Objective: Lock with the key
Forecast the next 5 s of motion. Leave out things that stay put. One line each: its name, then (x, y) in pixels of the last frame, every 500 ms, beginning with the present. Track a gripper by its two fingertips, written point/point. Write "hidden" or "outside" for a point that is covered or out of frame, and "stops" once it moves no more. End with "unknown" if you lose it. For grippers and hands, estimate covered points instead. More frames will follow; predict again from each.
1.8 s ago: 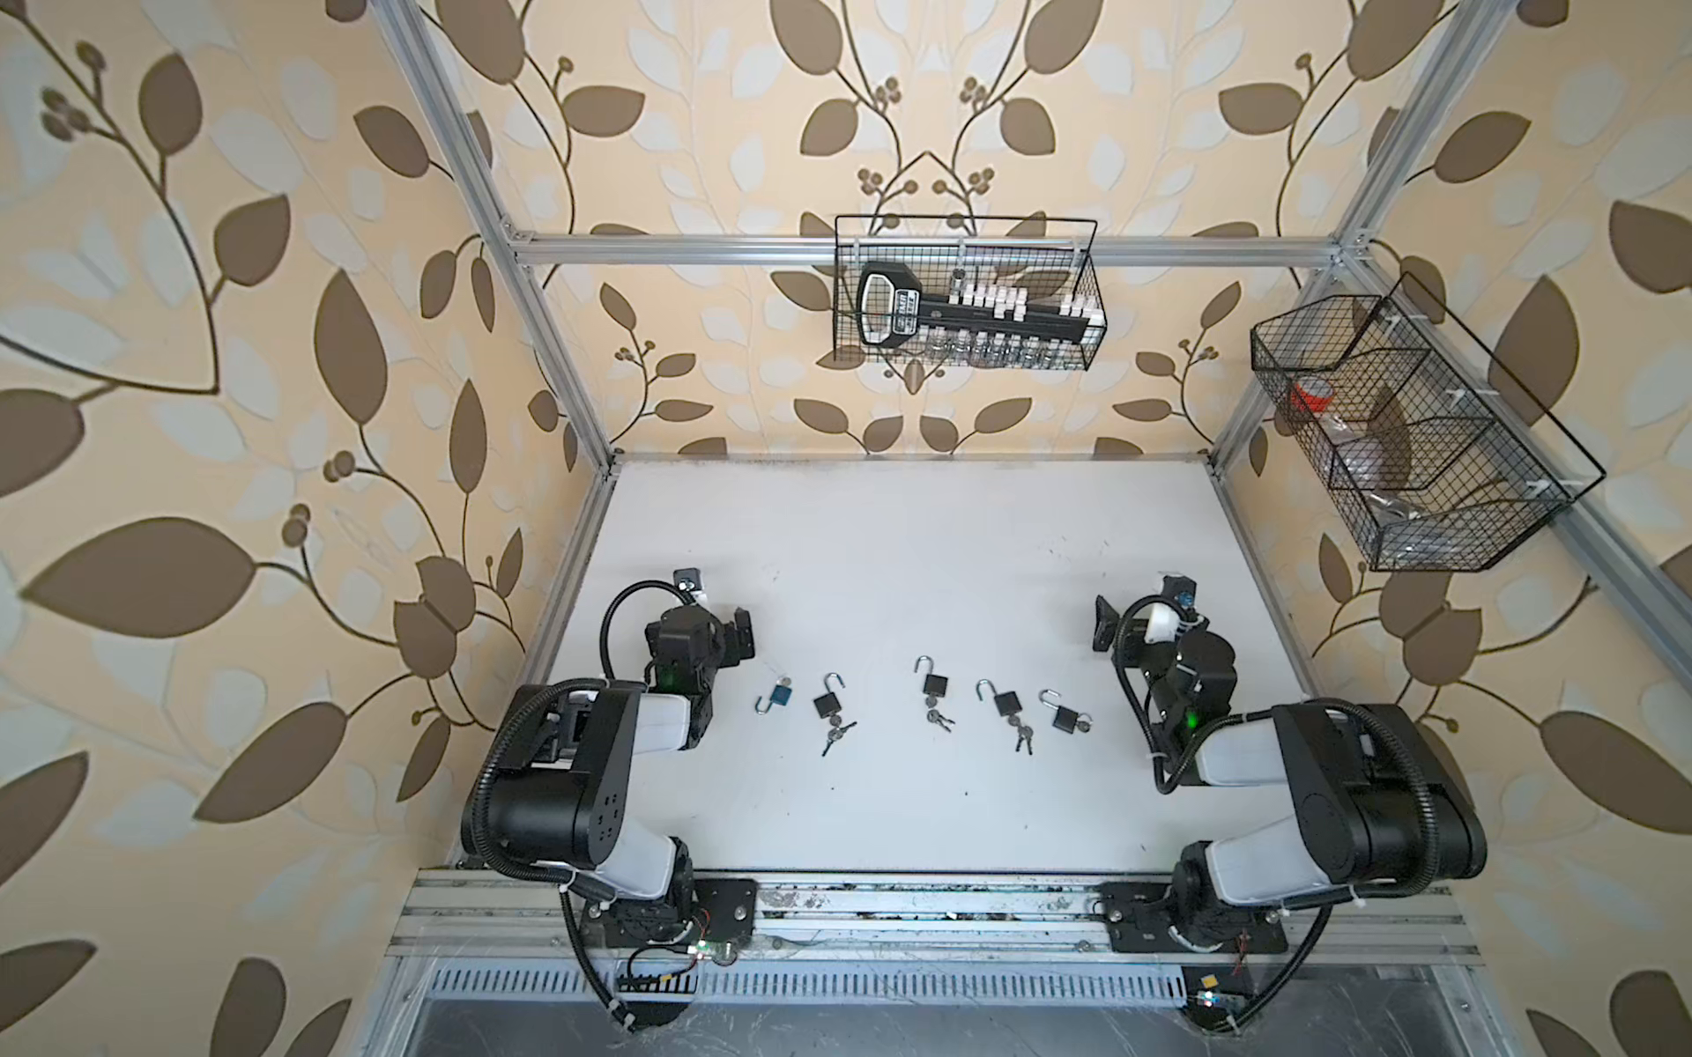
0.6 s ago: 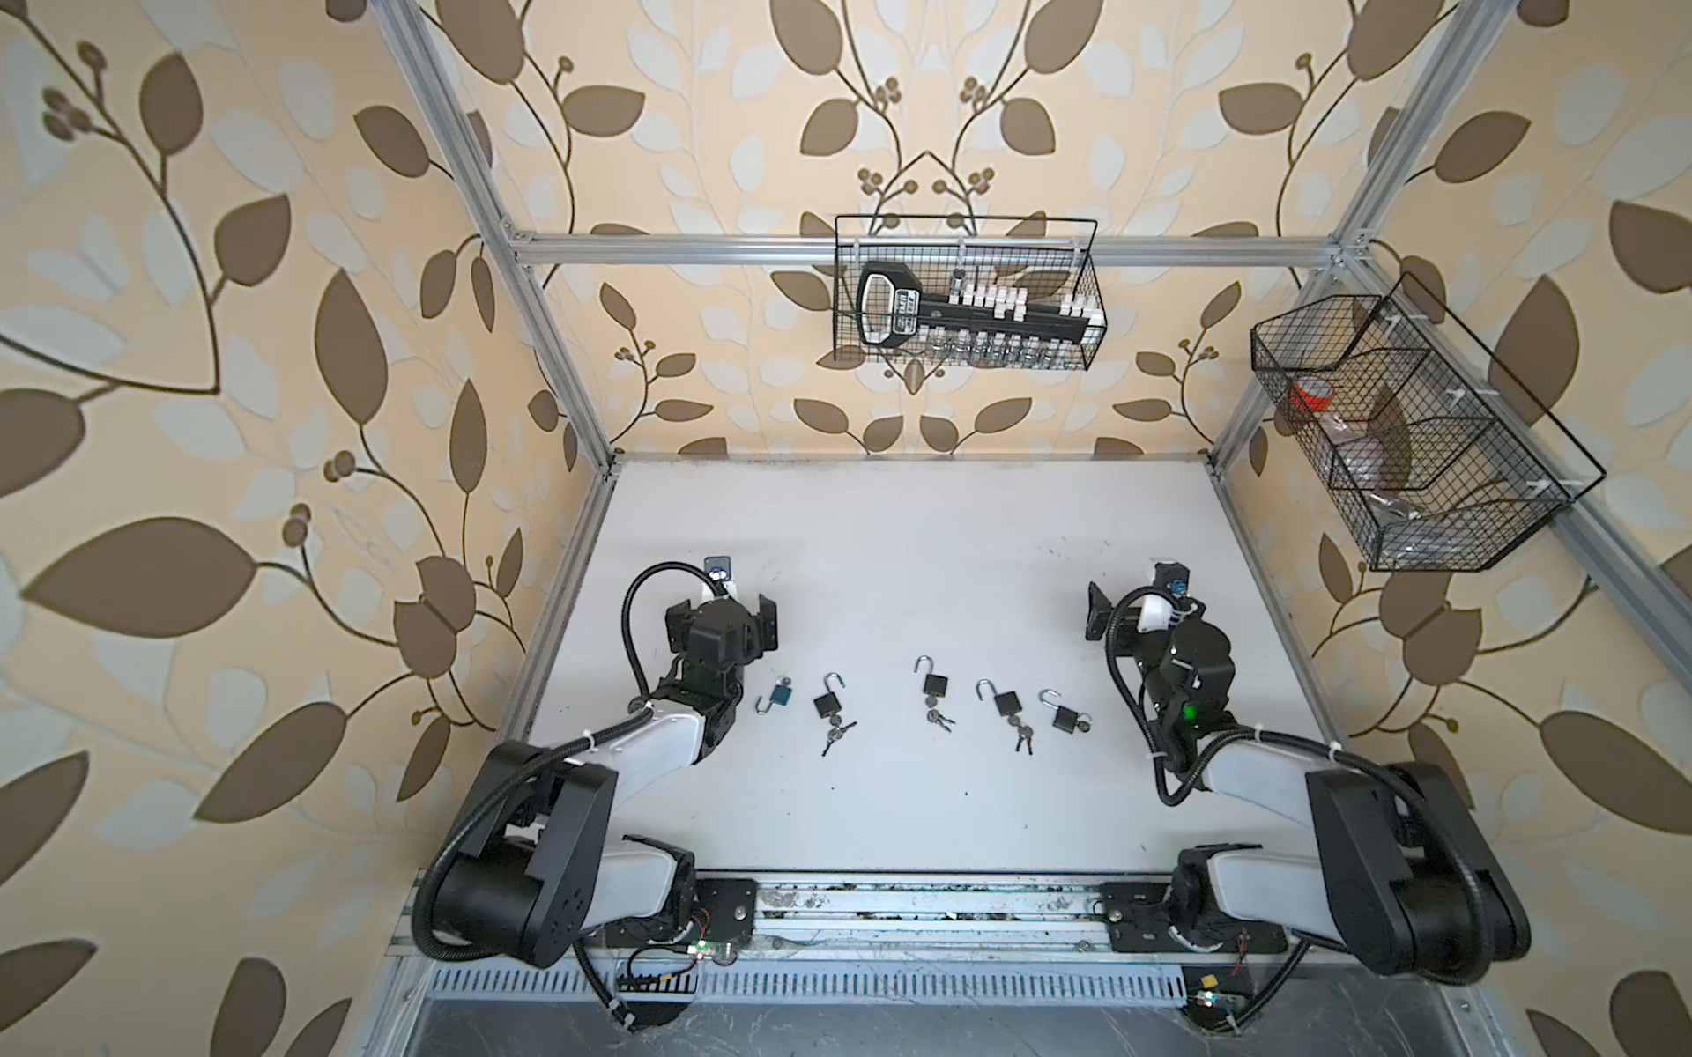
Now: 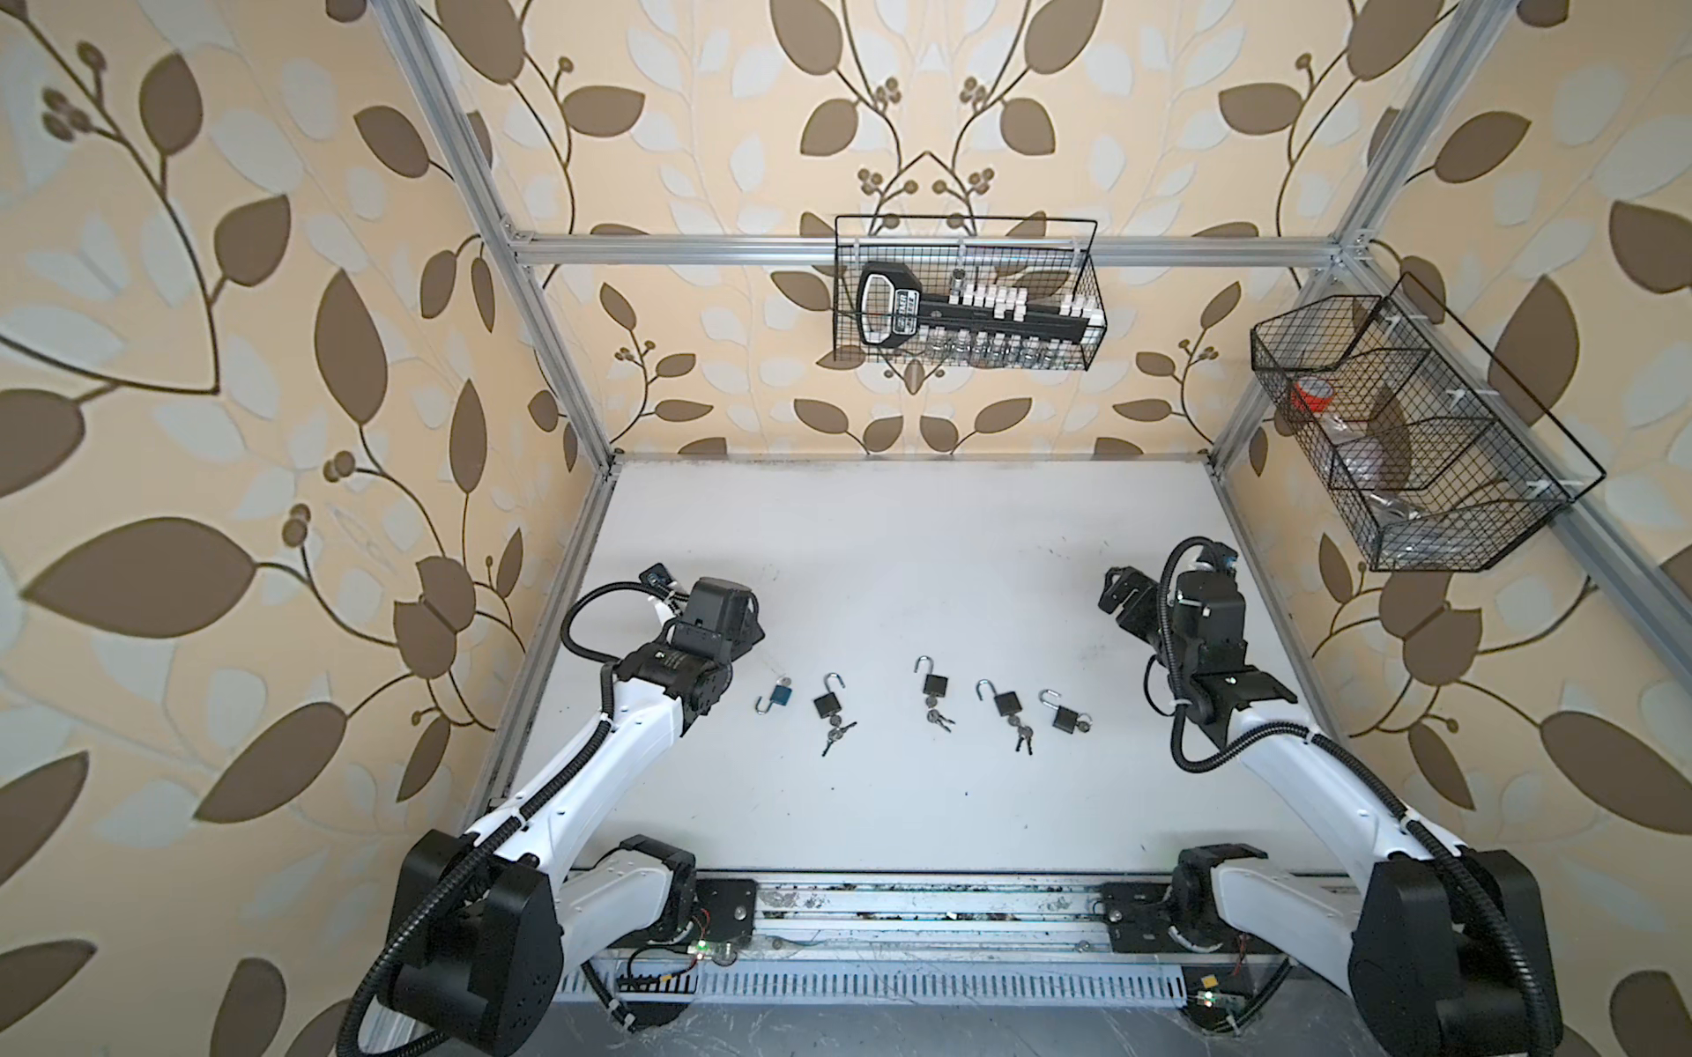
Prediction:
black padlock: (1060, 713) (1060, 713) (1060, 713) (1060, 715) (1057, 720) (1051, 726) (1048, 727) (1045, 727) hidden hidden (1063, 647)
small silver key: (1081, 727) (1081, 727) (1081, 727) (1080, 729) (1076, 736) (1063, 747) (1056, 750) (1055, 750) hidden hidden hidden
robot's left gripper: (672, 654)/(733, 615) (803, 649)/(875, 641) (867, 694)/(936, 698) (872, 688)/(941, 692) (878, 694)/(946, 698) (883, 689)/(952, 693) (882, 690)/(951, 694) (879, 686)/(948, 690) (873, 684)/(943, 687) (883, 653)/(958, 652) (880, 649)/(954, 656)
robot's right gripper: (1111, 573)/(1165, 606) (1050, 634)/(1103, 655) (1021, 678)/(1075, 686) (1027, 695)/(1071, 702) (1031, 710)/(1066, 715) (1033, 725)/(1062, 727) (1035, 727)/(1064, 729) (1036, 734)/(1065, 734) (1042, 733)/(1063, 734) (1049, 704)/(1069, 706) (1043, 647)/(1061, 648)

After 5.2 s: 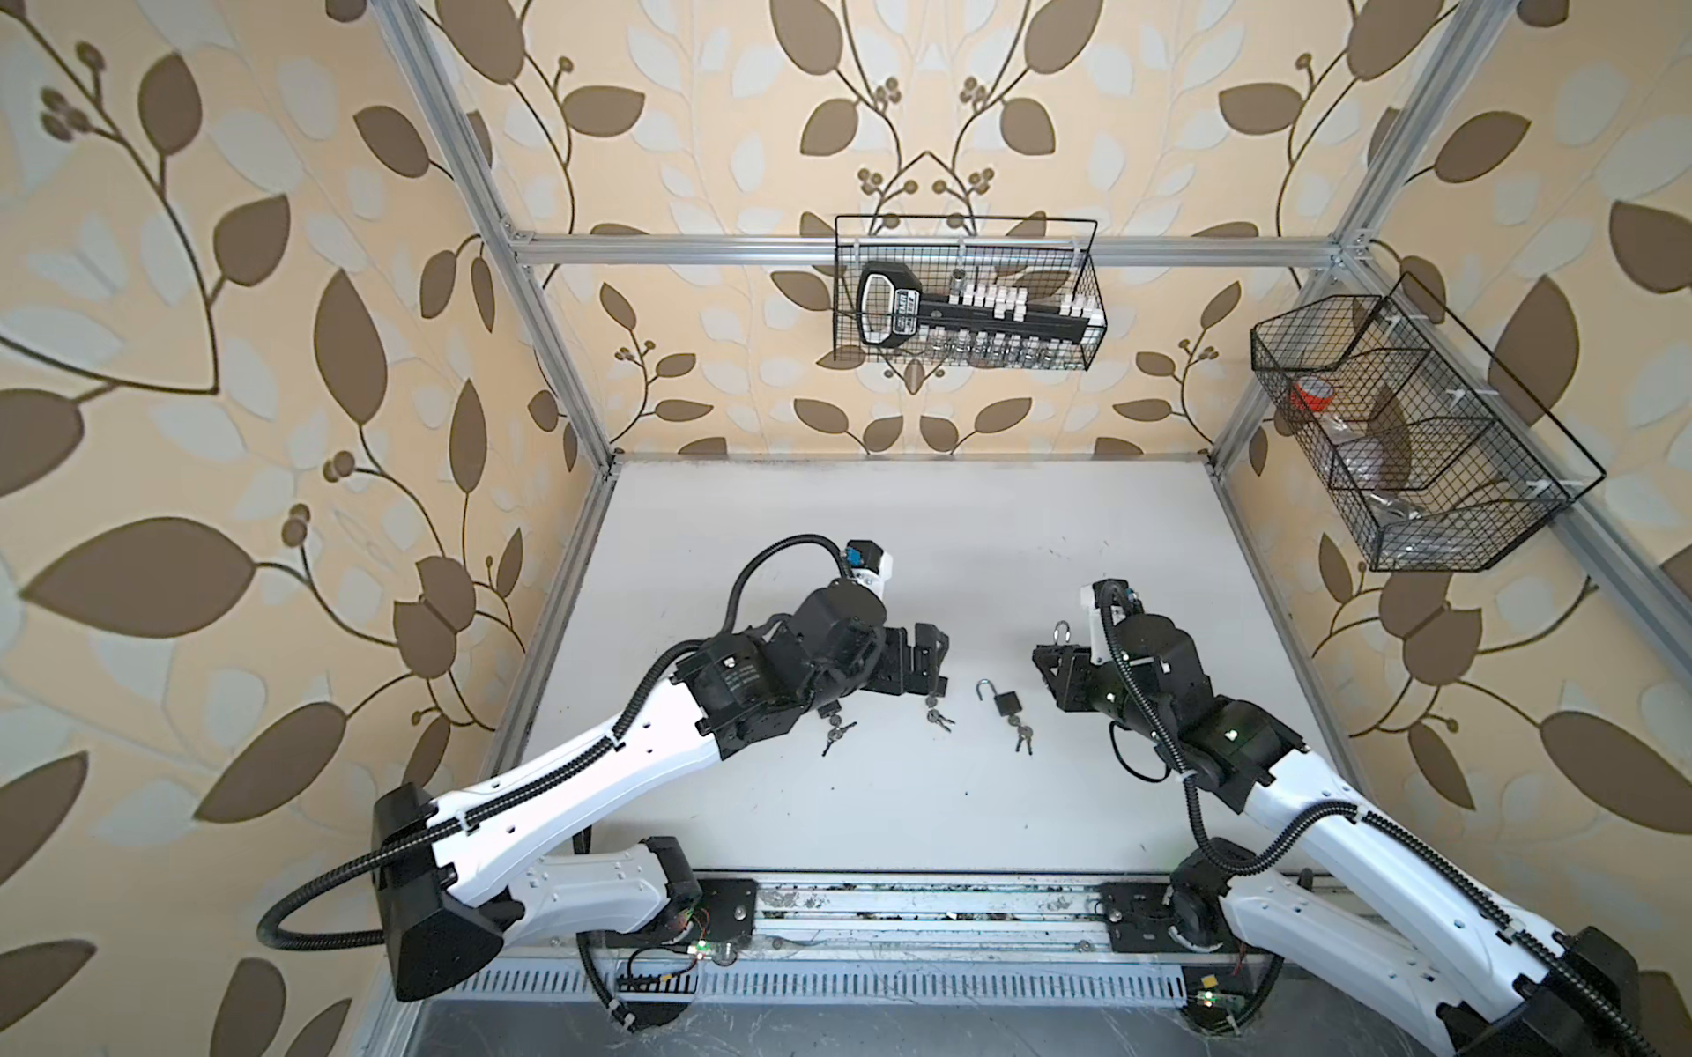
black padlock: (1063, 647) (1018, 647) (998, 620) (967, 631) (943, 649) (954, 648) (967, 645) (968, 645) (968, 642) (967, 642) (959, 623)
small silver key: hidden hidden (999, 653) (975, 665) (953, 686) (964, 682) (975, 682) (976, 682) (976, 677) (976, 676) (976, 653)
robot's left gripper: (871, 633)/(944, 642) (850, 620)/(911, 619) (845, 589)/(904, 596) (901, 576)/(935, 605) (956, 598)/(974, 627) (960, 605)/(972, 628) (957, 604)/(967, 621) (960, 610)/(963, 615) (959, 612)/(962, 616) (957, 611)/(959, 613) (955, 601)/(957, 603)
robot's right gripper: (1037, 655)/(1054, 656) (1001, 660)/(1015, 654) (989, 633)/(998, 621) (965, 650)/(965, 635) (946, 673)/(943, 657) (956, 662)/(954, 645) (966, 662)/(964, 643) (967, 661)/(965, 642) (966, 657)/(964, 638) (967, 659)/(965, 640) (981, 662)/(981, 627)

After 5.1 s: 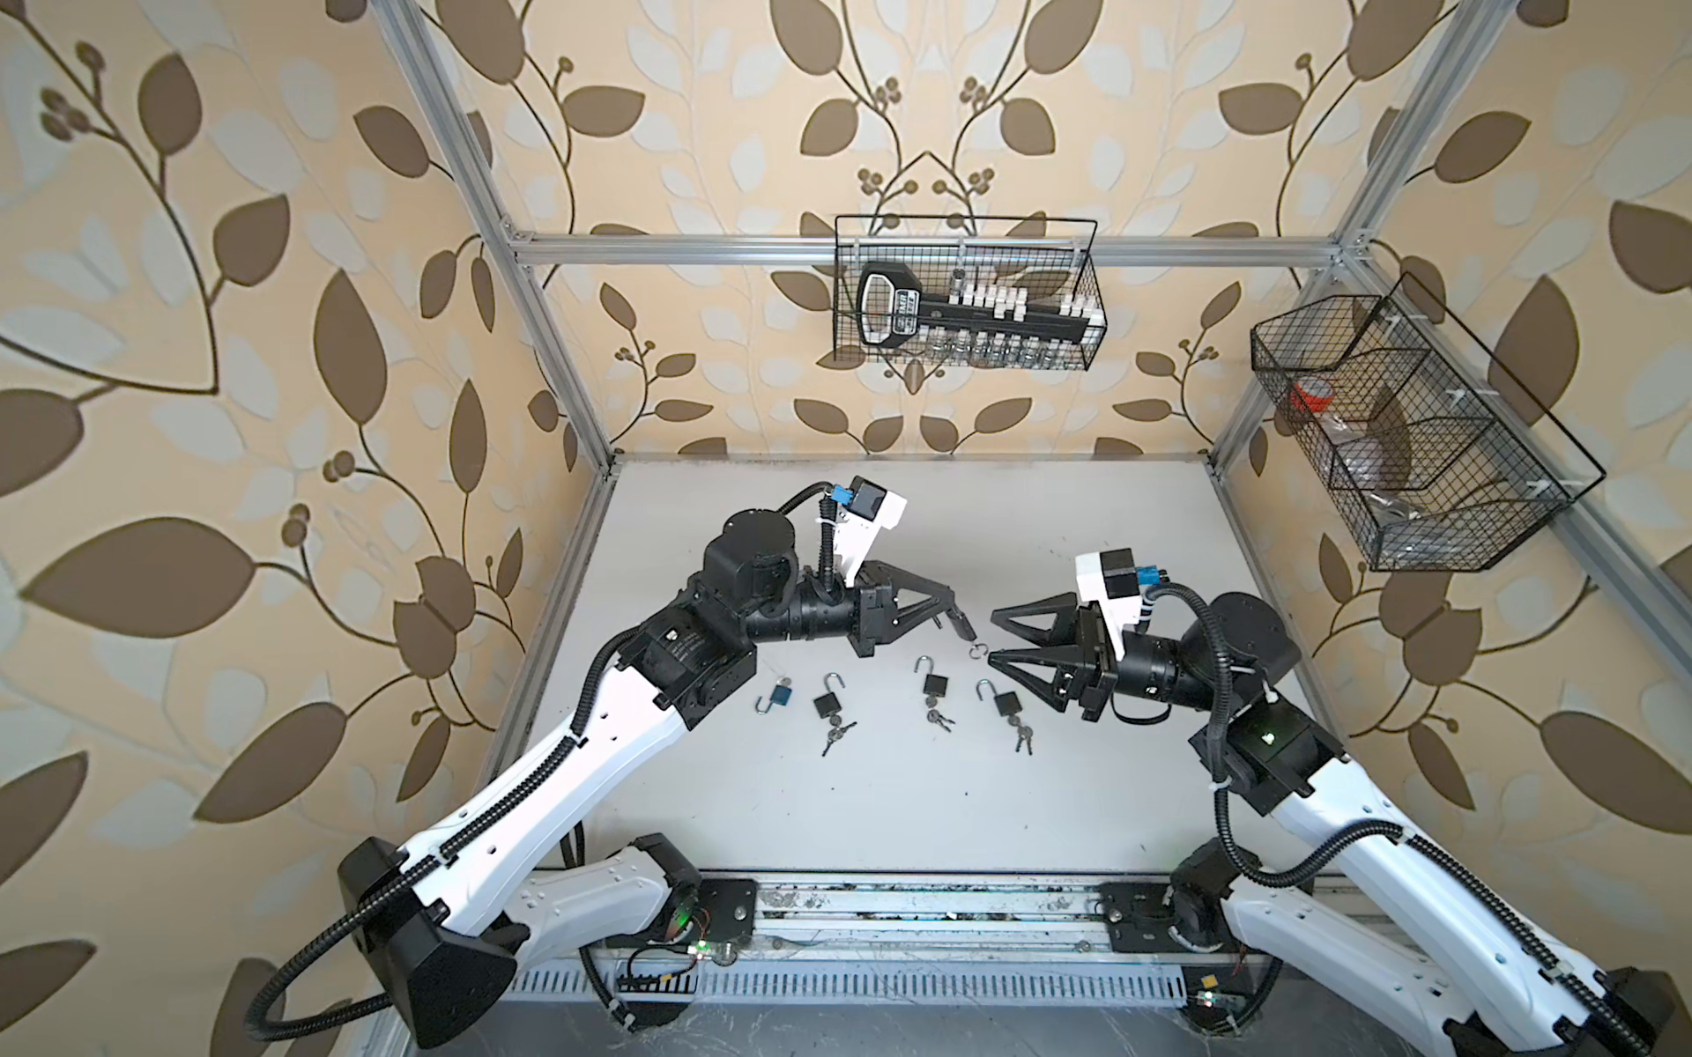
black padlock: (957, 618) (947, 591) (949, 582) (948, 581) (947, 586) (948, 593) (949, 600) (951, 593) (956, 590) (963, 587) (968, 603)
small silver key: (976, 647) (968, 612) hidden hidden hidden hidden (976, 632) (980, 629) (983, 625) (990, 624) (993, 637)
robot's left gripper: (950, 595)/(951, 597) (930, 565)/(932, 566) (931, 557)/(933, 557) (933, 556)/(935, 556) (935, 557)/(937, 557) (933, 559)/(935, 560) (928, 567)/(930, 568) (934, 563)/(936, 565) (947, 565)/(948, 568) stops
robot's right gripper: (990, 655)/(992, 618) (991, 626)/(998, 587) (964, 596)/(970, 567) (949, 600)/(951, 585) (952, 602)/(955, 584) (952, 598)/(953, 592) (956, 609)/(954, 604) (961, 605)/(959, 600) (962, 600)/(960, 595) stops

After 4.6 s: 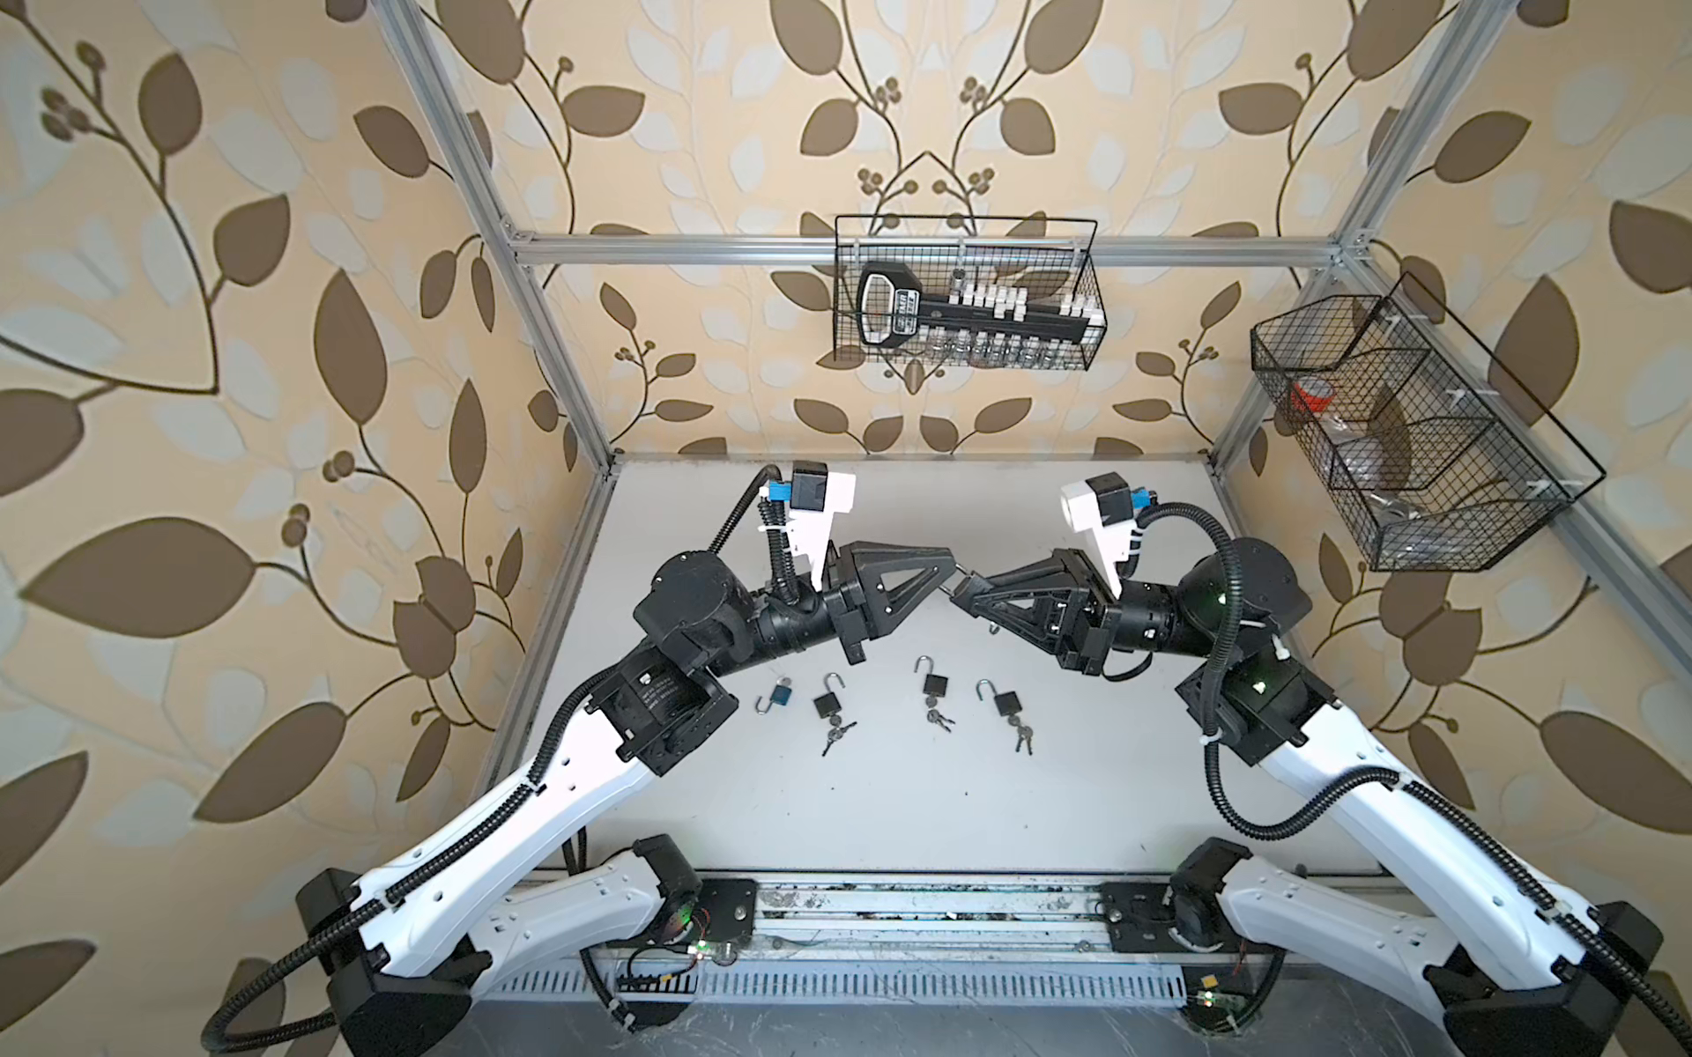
black padlock: (965, 587) (968, 608) (972, 628) (952, 623) (918, 601) (900, 589) (899, 589) (900, 589) (899, 591) (892, 594) (886, 597)
small silver key: (991, 624) (994, 640) (996, 657) (974, 648) (935, 623) (919, 613) (917, 613) (918, 613) (931, 620) (957, 638) (984, 655)
robot's left gripper: (959, 566)/(960, 568) (959, 563)/(961, 565) (967, 558)/(969, 561) (924, 599)/(927, 600) (898, 573)/(901, 574) (890, 570)/(893, 570) (890, 571)/(894, 571) (892, 574)/(895, 574) (895, 575)/(898, 575) (899, 580)/(902, 580) (877, 577)/(881, 577)
robot's right gripper: (972, 598)/(970, 592) (967, 589)/(964, 585) (973, 582)/(971, 575) (996, 616)/(1008, 591) (941, 639)/(960, 614) (911, 632)/(930, 609) (912, 623)/(924, 607) (913, 620)/(922, 609) (921, 616)/(923, 615) (952, 638)/(953, 637) (990, 657)/(991, 656)

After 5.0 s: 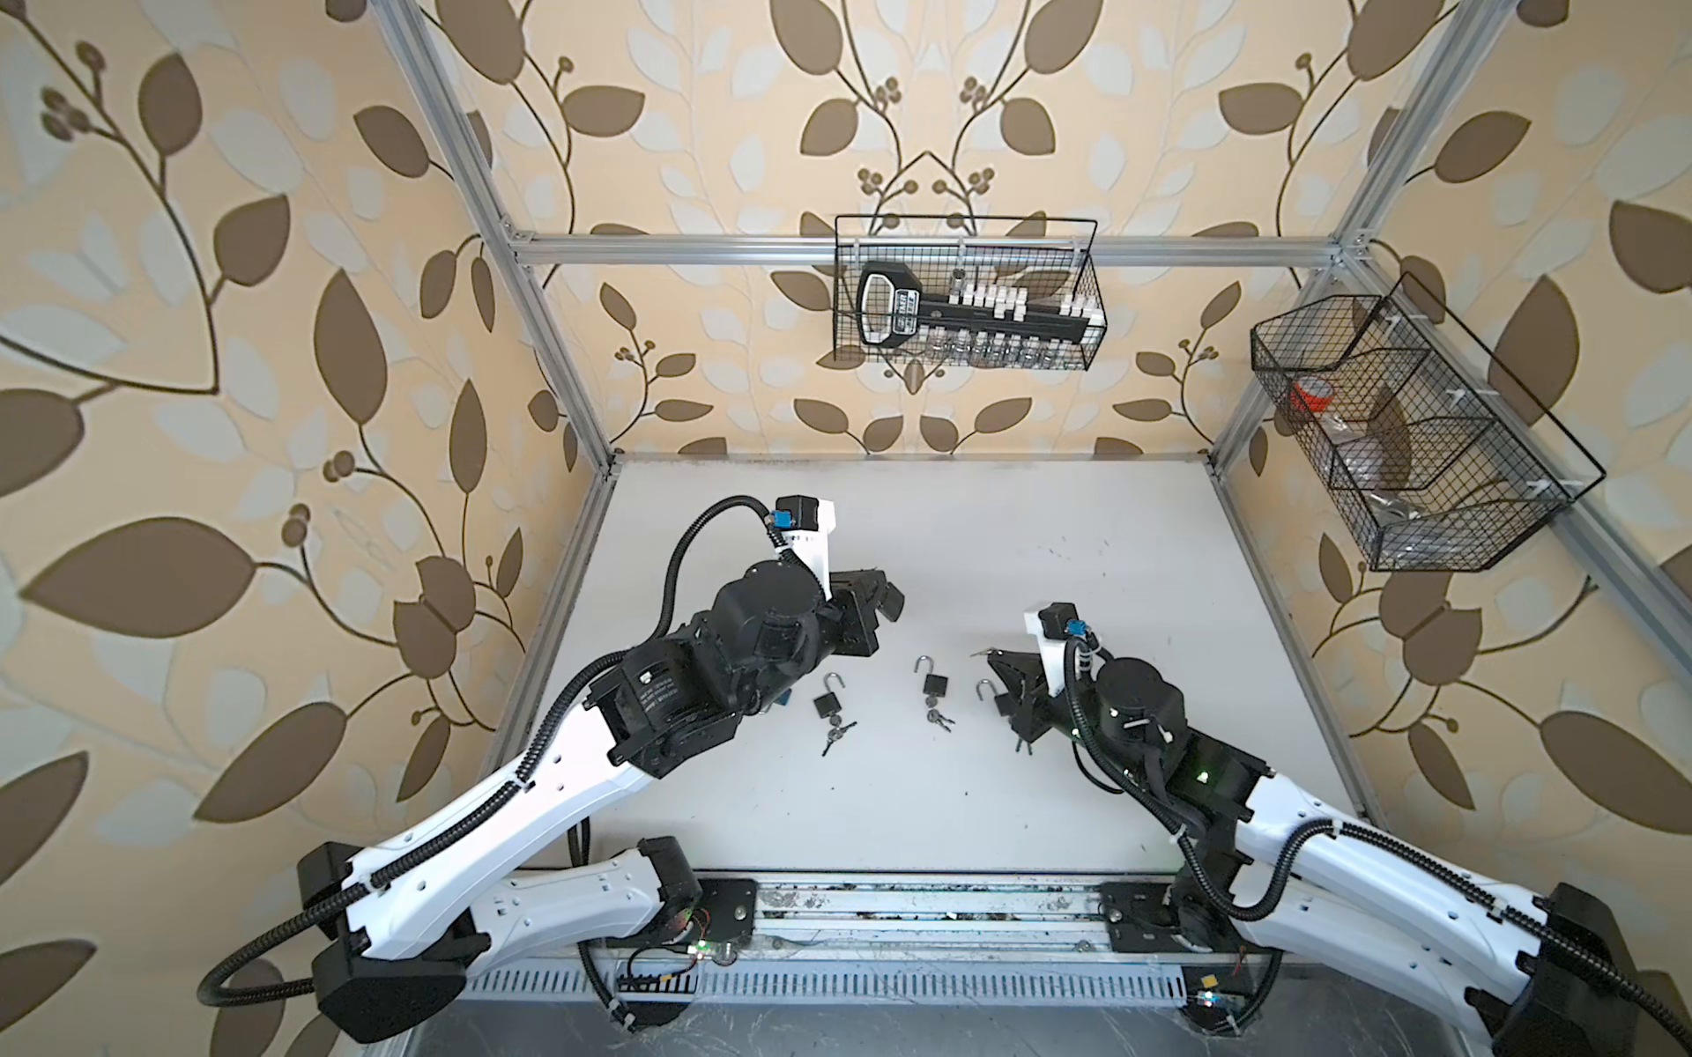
black padlock: (886, 597) (886, 613) (891, 622) (899, 627) (901, 632) (894, 625) (907, 626) (954, 645) (952, 637) stops
small silver key: (984, 655) (1018, 641) (1029, 631) (1028, 636) (1031, 647) (1031, 650) hidden hidden hidden hidden hidden
robot's left gripper: (877, 577)/(881, 577) (870, 599)/(873, 598) (885, 603)/(888, 603) (894, 609)/(897, 609) (896, 612)/(899, 611) (891, 611)/(894, 610) (897, 597)/(899, 596) (948, 622)/(951, 622) (949, 616)/(951, 616) (949, 616)/(951, 616) (932, 606)/(955, 607)
robot's right gripper: (990, 657)/(991, 656) (1033, 639)/(1034, 639) (1020, 626)/(1021, 626) (1028, 631)/(1029, 631) (1036, 653)/(1037, 654) (1035, 660)/(1049, 663) (982, 626)/(1016, 604) (948, 656)/(980, 615) (942, 654)/(968, 622) stops

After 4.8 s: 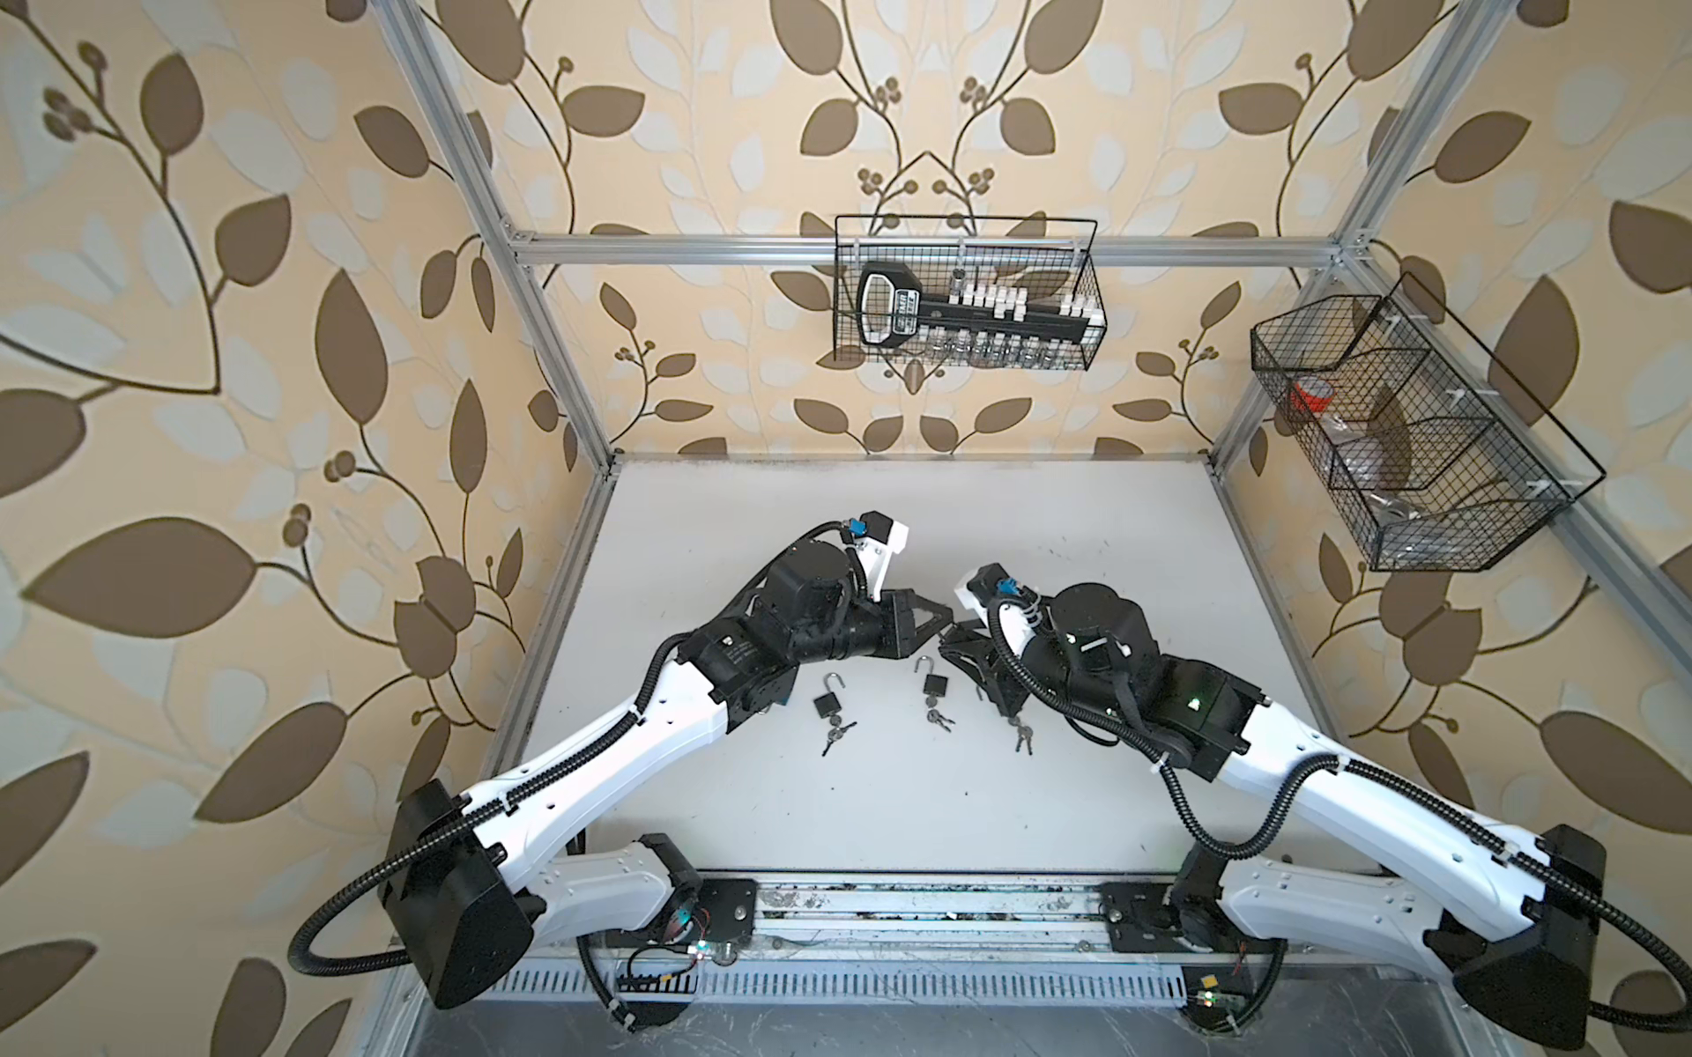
black padlock: (952, 637) (982, 625) (1012, 612) (1034, 602) (1024, 601) (1020, 600) (1018, 602) hidden (1018, 602) stops
robot's left gripper: (949, 615)/(952, 615) (861, 599)/(913, 597) (813, 645)/(866, 623) (792, 647)/(839, 613) (786, 650)/(831, 613) (794, 651)/(838, 613) (796, 650)/(839, 613) (845, 689)/(904, 679) (886, 711)/(946, 703) (870, 693)/(926, 674) (869, 693)/(924, 674)
robot's right gripper: (944, 648)/(957, 632) (979, 615)/(995, 604) (1036, 620)/(1051, 616) (1032, 607)/(1045, 600) (1021, 604)/(1033, 596) (1018, 606)/(1030, 598) (1011, 608)/(1034, 594) (982, 590)/(1023, 579) (1000, 699)/(1041, 692) (991, 716)/(1026, 706) (992, 710)/(1019, 701)

